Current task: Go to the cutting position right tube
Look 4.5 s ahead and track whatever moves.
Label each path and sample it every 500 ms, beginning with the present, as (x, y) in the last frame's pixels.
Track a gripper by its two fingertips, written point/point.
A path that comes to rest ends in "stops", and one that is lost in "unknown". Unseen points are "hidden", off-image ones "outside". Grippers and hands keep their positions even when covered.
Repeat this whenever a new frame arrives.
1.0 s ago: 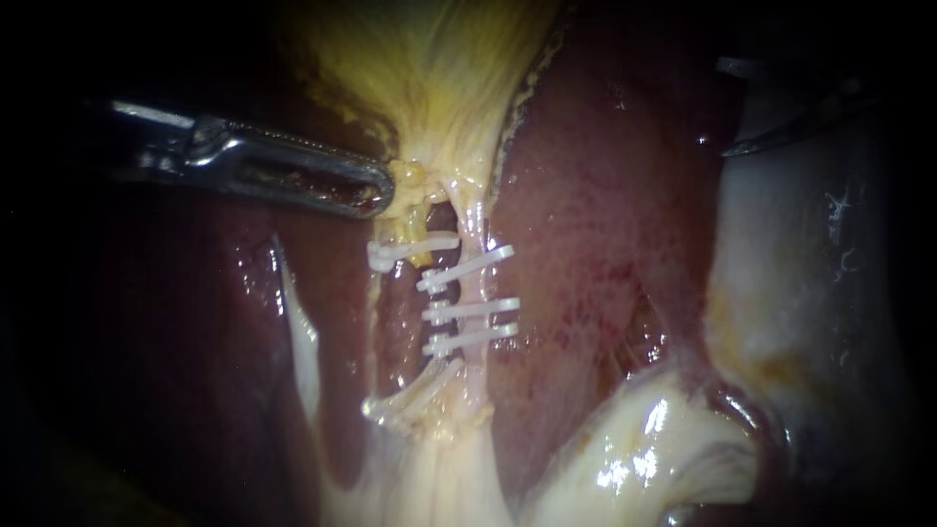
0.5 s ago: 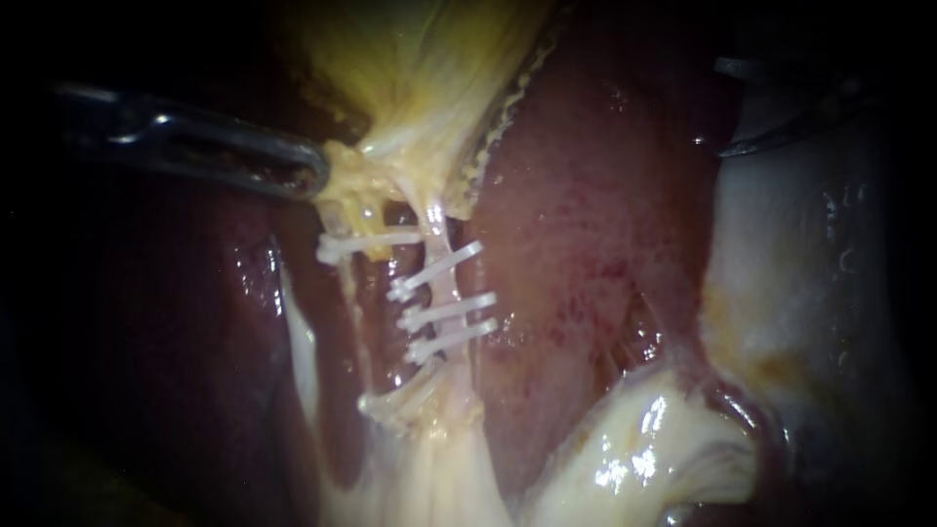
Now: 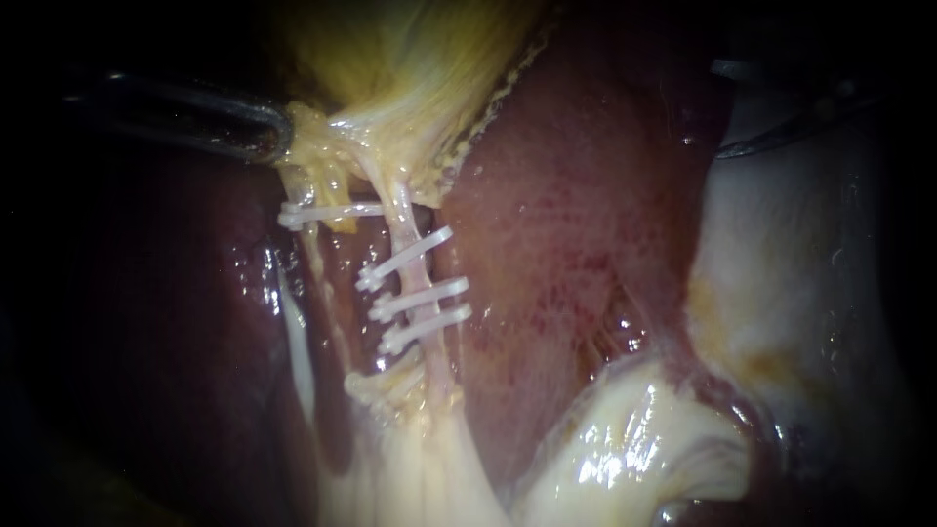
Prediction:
pink tube with white clips: (417, 285) (417, 285) (420, 287) (425, 290) (428, 293) (429, 295) (421, 297) (403, 300) (394, 304) (394, 306)
yellowish tube with white clips: (329, 284) (329, 284) (332, 288) (336, 292) (338, 296) stops
left gripper: (291, 130)/(287, 145) (291, 130)/(287, 145) (294, 135)/(290, 149) (300, 142)/(295, 156) (303, 147)/(299, 161) stops
right gripper: (713, 66)/(714, 157) (659, 102)/(665, 193) (560, 182)/(565, 261) (492, 225)/(488, 294) (452, 255)/(444, 316) (422, 264)/(411, 316) (384, 274)/(382, 321) (336, 286)/(357, 327) (309, 294)/(347, 333) (303, 305)/(347, 343)

